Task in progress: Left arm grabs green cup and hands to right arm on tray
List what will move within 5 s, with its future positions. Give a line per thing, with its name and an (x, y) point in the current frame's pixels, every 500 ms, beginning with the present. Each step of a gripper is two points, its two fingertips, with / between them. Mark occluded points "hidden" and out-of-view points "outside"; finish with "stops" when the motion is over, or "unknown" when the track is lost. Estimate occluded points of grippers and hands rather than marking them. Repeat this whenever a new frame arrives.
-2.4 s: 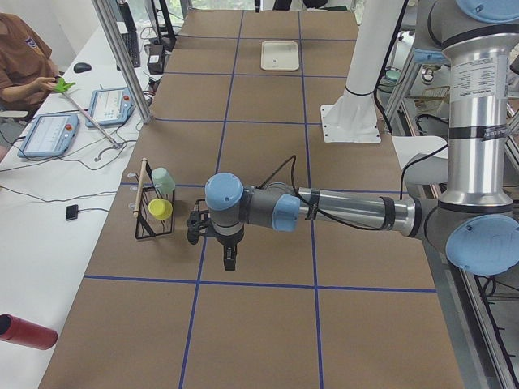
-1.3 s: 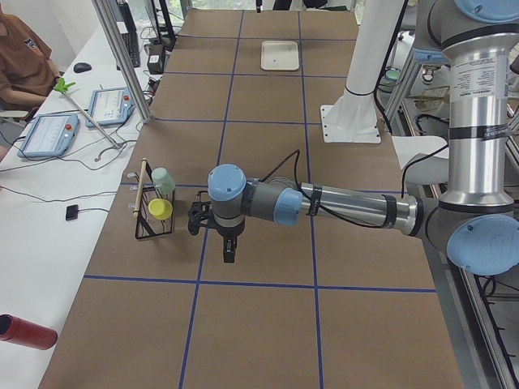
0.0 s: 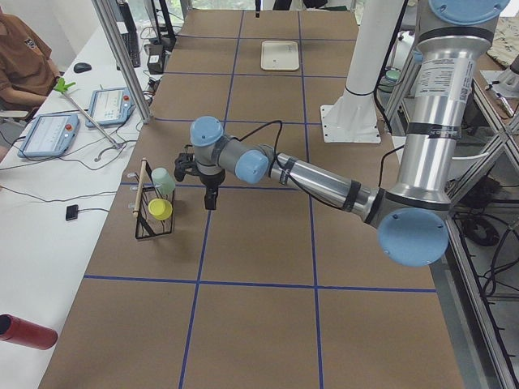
robot's left gripper: (213, 207)/(217, 185) (198, 180)/(203, 162) (185, 175)/(190, 159) (174, 181)/(180, 166) (170, 185)/(176, 170) (166, 183)/(172, 168) (164, 185)/(170, 171) (161, 185)/(167, 170) (159, 184)/(165, 170) (158, 182)/(163, 171) (151, 175)/(156, 165)

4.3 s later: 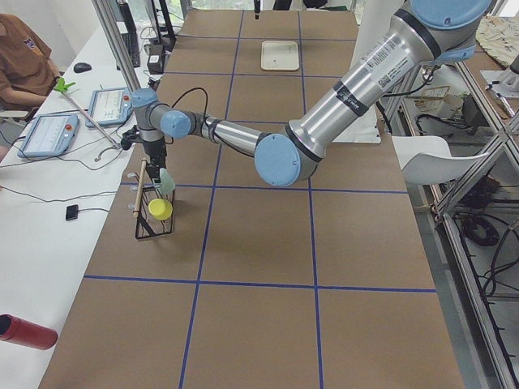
pale green cup: (163, 181) (159, 176) (160, 165) (176, 141) (192, 116) hidden hidden hidden (234, 63) (239, 62) (245, 58)
robot's left gripper: (159, 183)/(165, 170) (154, 180)/(159, 169) (151, 165)/(156, 154) (165, 138)/(169, 128) (192, 113)/(192, 103) (210, 95)/(208, 83) (223, 83)/(218, 70) (230, 74)/(222, 62) (237, 69)/(228, 57) (245, 71)/(234, 60) (252, 65)/(240, 56)
robot's right gripper: (258, 20)/(257, 14) (258, 20)/(257, 14) (258, 20)/(257, 14) (256, 24)/(254, 18) (249, 28)/(247, 22) (246, 37)/(245, 32) (246, 45)/(247, 42) (250, 47)/(251, 50) (255, 41)/(258, 49) (259, 34)/(263, 46) (265, 31)/(269, 48)

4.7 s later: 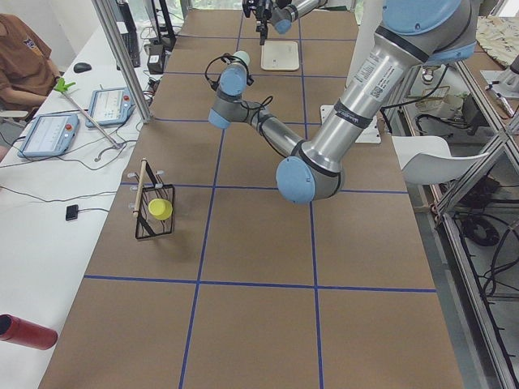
pale green cup: (241, 61) (247, 55) (254, 50) (261, 44) (267, 38) (271, 31) (273, 28) (274, 28) (275, 28) (269, 32) (262, 37)
robot's left gripper: (247, 70)/(236, 60) (256, 64)/(244, 55) (262, 61)/(249, 53) (270, 53)/(257, 46) (276, 48)/(263, 41) (278, 41)/(265, 34) (280, 39)/(266, 32) (281, 39)/(267, 32) (283, 41)/(267, 32) (287, 46)/(267, 36) (277, 62)/(258, 48)
robot's right gripper: (261, 32)/(265, 47) (266, 30)/(270, 48) (270, 28)/(272, 47) (271, 28)/(272, 47) (272, 32)/(274, 49) (272, 34)/(273, 51) (273, 38)/(274, 50) (274, 41)/(275, 43) (275, 40)/(275, 42) (275, 39)/(275, 40) (265, 41)/(265, 42)

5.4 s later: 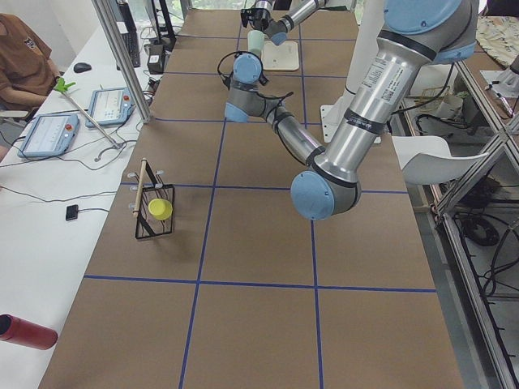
pale green cup: (255, 41) (248, 43) (251, 45) (256, 47) (263, 46) (272, 45) (280, 45) (280, 48) stops
robot's left gripper: (262, 76)/(246, 60) (246, 91)/(232, 72) (230, 110)/(218, 89) (219, 127)/(211, 106) (216, 138)/(211, 118) (217, 138)/(212, 118) (218, 137)/(213, 117) (218, 136)/(213, 116) (218, 136)/(213, 116) (219, 138)/(215, 118) (225, 170)/(226, 150)
robot's right gripper: (257, 48)/(258, 48) (250, 47)/(250, 48) (249, 48)/(249, 48) (255, 46)/(255, 46) (271, 40)/(271, 39) (277, 39)/(277, 39) (280, 42)/(280, 42) (280, 45)/(280, 45) (281, 47)/(279, 44) (278, 39)/(275, 34) (271, 29)/(270, 24)

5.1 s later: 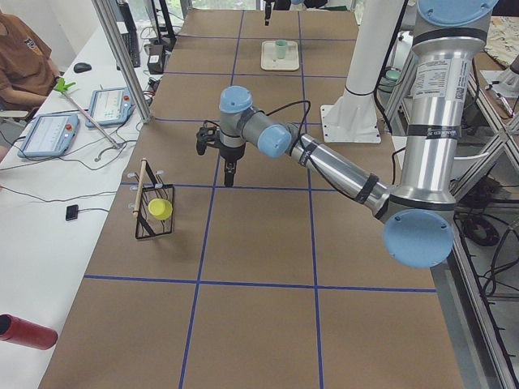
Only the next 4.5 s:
robot's left gripper: (228, 182)/(230, 161) (234, 214)/(239, 191) (240, 227)/(245, 202) (241, 227)/(245, 202) (241, 226)/(245, 201) (240, 225)/(245, 200) (240, 225)/(244, 200) (239, 229)/(244, 204) (239, 242)/(243, 217) (237, 254)/(241, 228)
robot's right gripper: (269, 27)/(268, 22) (261, 20)/(261, 14) (260, 18)/(260, 11) (260, 17)/(259, 11) (262, 18)/(262, 11) (262, 17)/(262, 11) (262, 17)/(261, 11) (264, 17)/(263, 10) (262, 13)/(263, 6) (262, 12)/(263, 5)

